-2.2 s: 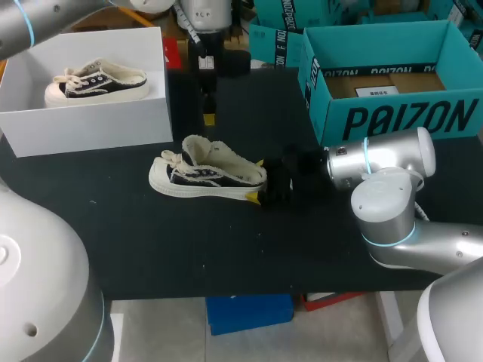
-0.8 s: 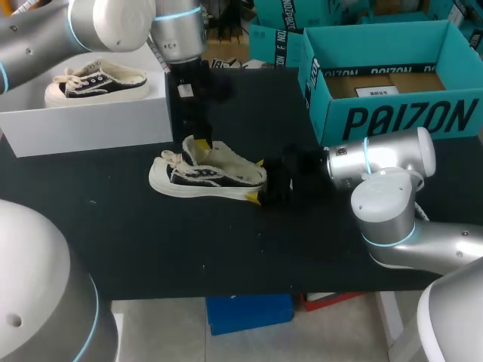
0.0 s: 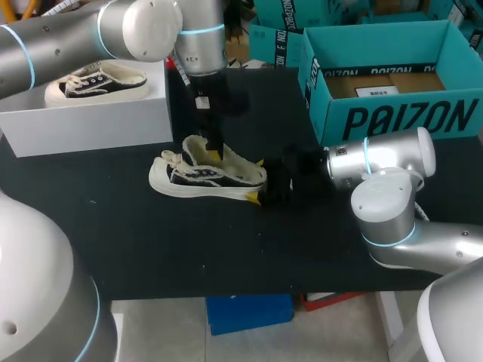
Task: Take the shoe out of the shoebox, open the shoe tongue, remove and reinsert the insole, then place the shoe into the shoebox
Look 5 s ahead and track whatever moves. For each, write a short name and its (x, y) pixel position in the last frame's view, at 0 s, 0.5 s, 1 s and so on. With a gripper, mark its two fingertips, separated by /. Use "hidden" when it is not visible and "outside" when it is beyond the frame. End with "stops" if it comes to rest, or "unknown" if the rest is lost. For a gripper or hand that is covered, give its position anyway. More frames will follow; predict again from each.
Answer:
robot's left gripper: (220, 158)/(220, 158) (223, 170)/(223, 170) (218, 178)/(218, 178) (221, 185)/(221, 185) (222, 186)/(222, 186) (222, 183)/(222, 183) (216, 182)/(216, 182) (217, 185)/(217, 185) (218, 186)/(218, 186) (217, 189)/(217, 189) (218, 187)/(217, 190)

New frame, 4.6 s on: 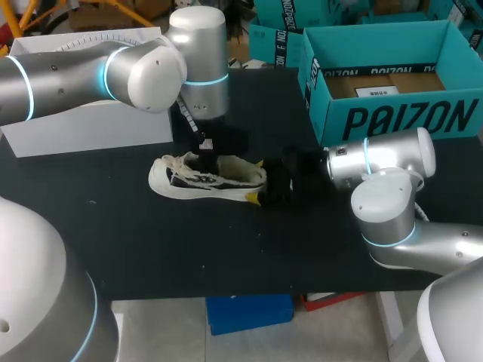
robot's left gripper: (217, 189)/(217, 189) (218, 186)/(217, 190) (217, 184)/(216, 189) (211, 179)/(209, 189) (209, 177)/(206, 188) (209, 166)/(206, 179) (210, 171)/(209, 178) (210, 172)/(210, 174) (214, 174)/(213, 175) (219, 174)/(219, 175) (223, 172)/(223, 173)

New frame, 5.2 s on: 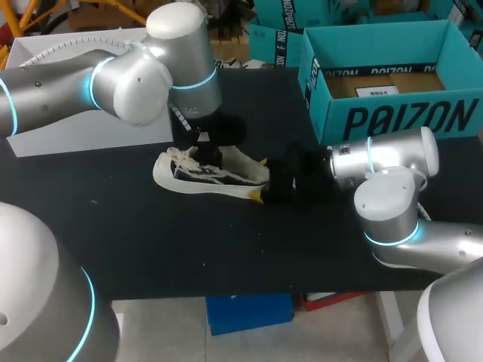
blue insole: hidden hidden hidden (214, 172) (216, 170) (218, 170) (219, 171) (219, 172) (220, 173) (220, 173) (223, 166)
robot's left gripper: (223, 169)/(223, 169) (224, 162)/(224, 163) (224, 162)/(223, 163) (223, 159)/(222, 159) (222, 158)/(222, 158) (218, 162)/(218, 163) (231, 152)/(227, 164) (252, 145)/(240, 172) (261, 149)/(248, 176) (261, 154)/(249, 181) (259, 161)/(256, 168)

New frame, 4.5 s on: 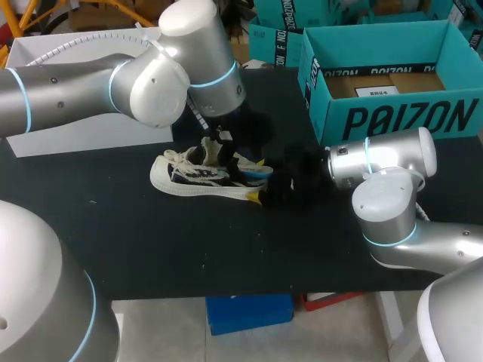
blue insole: (220, 173) (223, 166) (226, 159) (238, 144) (256, 124) (274, 103) (273, 117) (271, 127) (265, 127) (260, 126) (259, 123)
robot's left gripper: (261, 154)/(249, 181) (259, 161)/(256, 168) (260, 158)/(259, 161) (268, 129)/(266, 132) (288, 86)/(285, 89) (293, 77)/(291, 80) (294, 92)/(292, 95) (290, 89)/(288, 91) (266, 77)/(265, 79) (265, 75)/(264, 76) (263, 72)/(263, 73)

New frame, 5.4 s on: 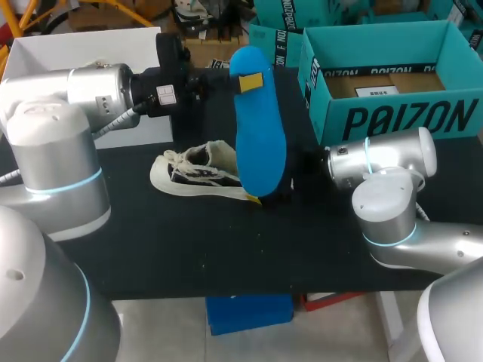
robot's right gripper: (248, 196)/(252, 173) (252, 195)/(255, 167) (265, 183)/(265, 154) (268, 168)/(266, 139) (261, 156)/(257, 127) (257, 149)/(253, 121) (253, 148)/(250, 120) (251, 151)/(250, 123) (257, 158)/(257, 130) (259, 165)/(260, 135) (259, 175)/(263, 144)

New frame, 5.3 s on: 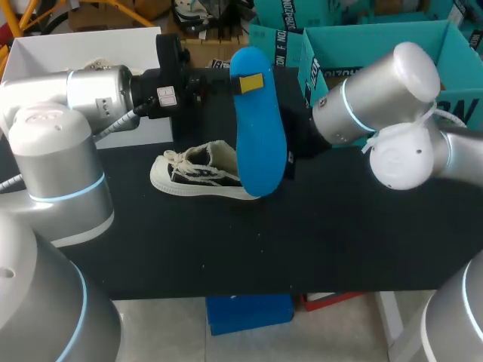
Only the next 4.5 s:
robot's right gripper: (259, 180)/(264, 149) (257, 183)/(264, 152) (258, 180)/(264, 150) (259, 180)/(264, 150) (261, 170)/(263, 140) (257, 160)/(255, 133) (251, 157)/(247, 133) (240, 156)/(238, 133) (231, 162)/(231, 139) (225, 170)/(227, 148)

